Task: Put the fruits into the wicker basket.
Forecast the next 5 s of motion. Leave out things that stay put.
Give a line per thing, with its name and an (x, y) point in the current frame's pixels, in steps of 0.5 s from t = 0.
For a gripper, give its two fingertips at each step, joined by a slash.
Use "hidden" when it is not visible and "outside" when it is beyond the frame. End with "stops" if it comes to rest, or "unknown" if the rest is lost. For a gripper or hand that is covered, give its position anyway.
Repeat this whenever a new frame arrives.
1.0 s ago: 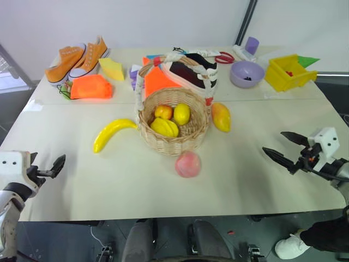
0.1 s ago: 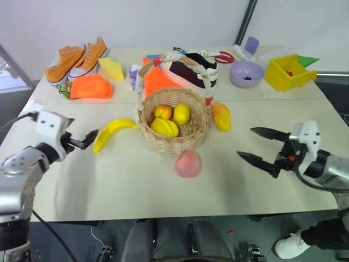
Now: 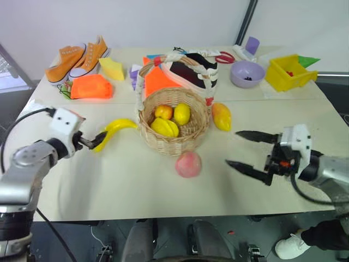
yellow banana: (111, 131) (111, 131) (113, 124) (143, 105) (183, 104) (183, 117) (178, 115) stops
pink peach: (188, 164) (188, 164) (189, 165) (194, 165) (193, 165) (191, 164) (191, 156) (189, 135) (188, 111) (196, 120) (194, 122)
red and yellow mango: (221, 117) (221, 117) (222, 117) (228, 117) (227, 117) (225, 117) (224, 116) (221, 116) hidden (225, 117) (223, 116)
wicker basket: (174, 113) (174, 113) (176, 113) (182, 114) (181, 113) (178, 112) stops
left gripper: (107, 132)/(86, 119) (113, 137)/(96, 128) (107, 132)/(96, 125) (132, 116)/(119, 106) (173, 110)/(162, 98) (162, 139)/(151, 115) (144, 170)/(137, 143) (143, 166)/(135, 140) (148, 152)/(137, 127) (161, 152)/(150, 127) (187, 157)/(175, 129)
right gripper: (225, 160)/(235, 133) (211, 164)/(220, 134) (207, 164)/(216, 133) (207, 158)/(216, 127) (205, 161)/(215, 132) (196, 172)/(204, 145) (185, 167)/(193, 141) (184, 145)/(195, 121) (185, 118)/(199, 98) (214, 126)/(229, 103) (214, 121)/(232, 109)

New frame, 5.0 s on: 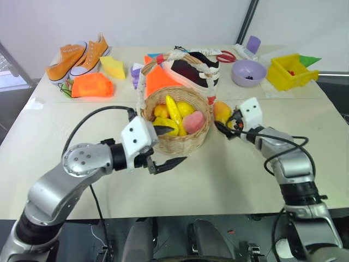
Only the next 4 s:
yellow banana: (176, 115) (176, 115) (174, 115) (176, 115) (176, 115) (177, 114) (212, 102) (278, 106) (288, 112)
pink peach: (194, 122) (194, 122) (192, 122) (194, 122) (194, 122) (195, 122) (231, 114) (296, 120) (302, 123)
red and yellow mango: (223, 116) (223, 115) (252, 127) (178, 103) (176, 110) (179, 118) (214, 108) (283, 103) (292, 108)
wicker basket: (176, 112) (176, 112) (174, 112) (176, 112) (176, 112) (176, 112) (215, 100) (286, 101) (295, 106)
small orange-red fruit: (162, 111) (162, 111) (160, 111) (162, 111) (162, 111) (162, 111) (196, 100) (268, 97) (277, 100)
yellow lemon: (185, 110) (185, 110) (183, 110) (185, 110) hidden (186, 109) (222, 99) (299, 108) (307, 113)
yellow starfruit: (166, 127) (166, 127) (164, 127) (166, 127) (165, 127) (165, 127) (200, 114) (265, 106) (274, 109)
left gripper: (187, 157)/(175, 129) (178, 155)/(166, 128) (170, 152)/(159, 126) (142, 146)/(130, 123) (146, 146)/(133, 122) (151, 145)/(138, 121) (151, 146)/(138, 123) (156, 144)/(144, 121) (154, 145)/(142, 122)
right gripper: (214, 121)/(232, 109) (215, 115)/(228, 108) (240, 132)/(252, 117) (167, 111)/(183, 91) (177, 105)/(194, 91) (194, 96)/(212, 88) (244, 81)/(252, 78) (321, 96)/(327, 93) (312, 123)/(336, 114)

